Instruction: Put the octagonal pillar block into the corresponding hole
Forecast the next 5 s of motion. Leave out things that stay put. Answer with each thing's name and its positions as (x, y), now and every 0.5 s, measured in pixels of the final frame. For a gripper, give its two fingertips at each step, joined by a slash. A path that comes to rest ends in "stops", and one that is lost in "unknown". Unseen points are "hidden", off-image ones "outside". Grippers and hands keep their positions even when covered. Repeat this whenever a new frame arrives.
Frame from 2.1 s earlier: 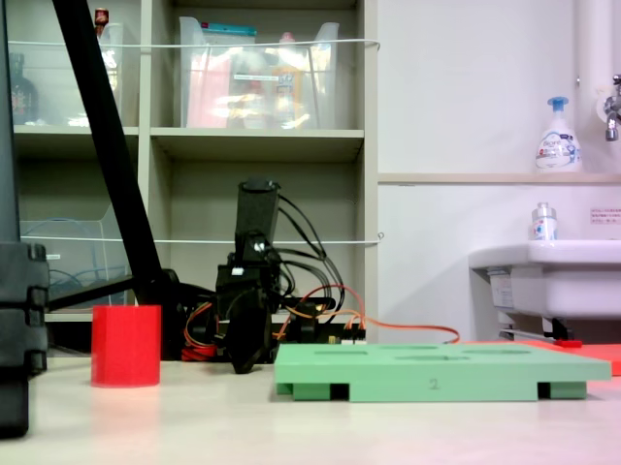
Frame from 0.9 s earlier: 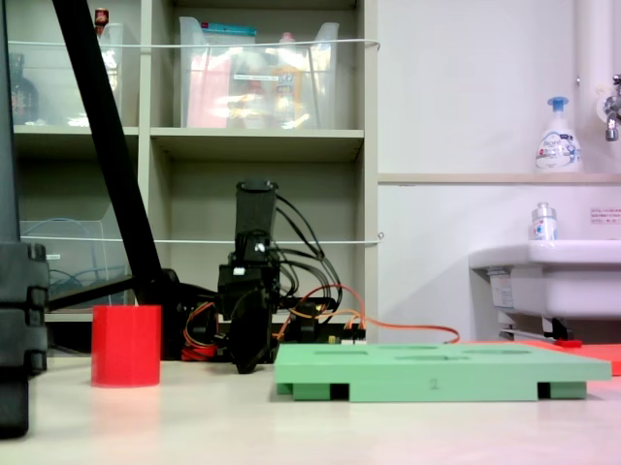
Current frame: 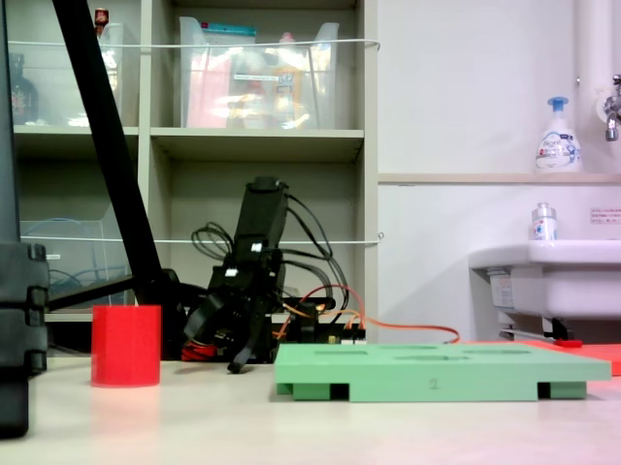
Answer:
red octagonal pillar block: (126, 346) (126, 346) (126, 346) (126, 346) (126, 346) (126, 346) (131, 344) (142, 322) (157, 286) (255, 284) (374, 290)
gripper: (228, 414)/(239, 393) (227, 322)/(254, 308) (208, 259)/(263, 240) (190, 273)/(223, 274) (178, 299)/(200, 316) (184, 298)/(203, 328) (187, 319)/(194, 344) (188, 319)/(193, 345) (194, 290)/(201, 299) (255, 255)/(315, 249) (332, 276)/(401, 274)

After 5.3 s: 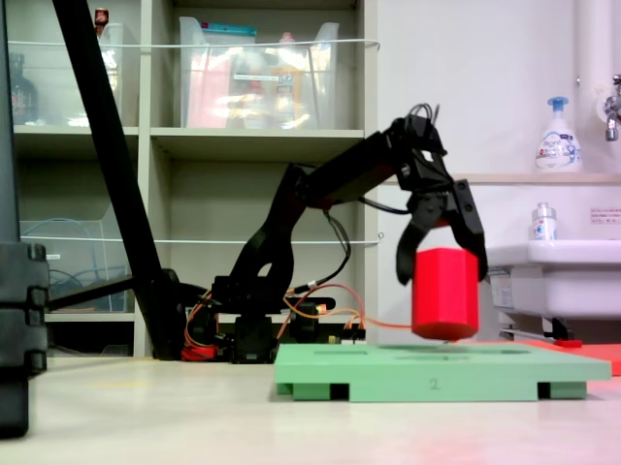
red octagonal pillar block: (445, 294) (465, 302) (485, 310) (494, 321) (496, 335) (498, 344) stops
gripper: (373, 293)/(441, 289) (411, 311)/(477, 302) (421, 320)/(484, 312) (422, 333)/(485, 326) (428, 342)/(494, 332) (418, 350)/(499, 337) (388, 225)/(466, 199) (240, 151)/(265, 89) (233, 370)/(237, 324) (251, 416)/(249, 390) (251, 416)/(249, 390)

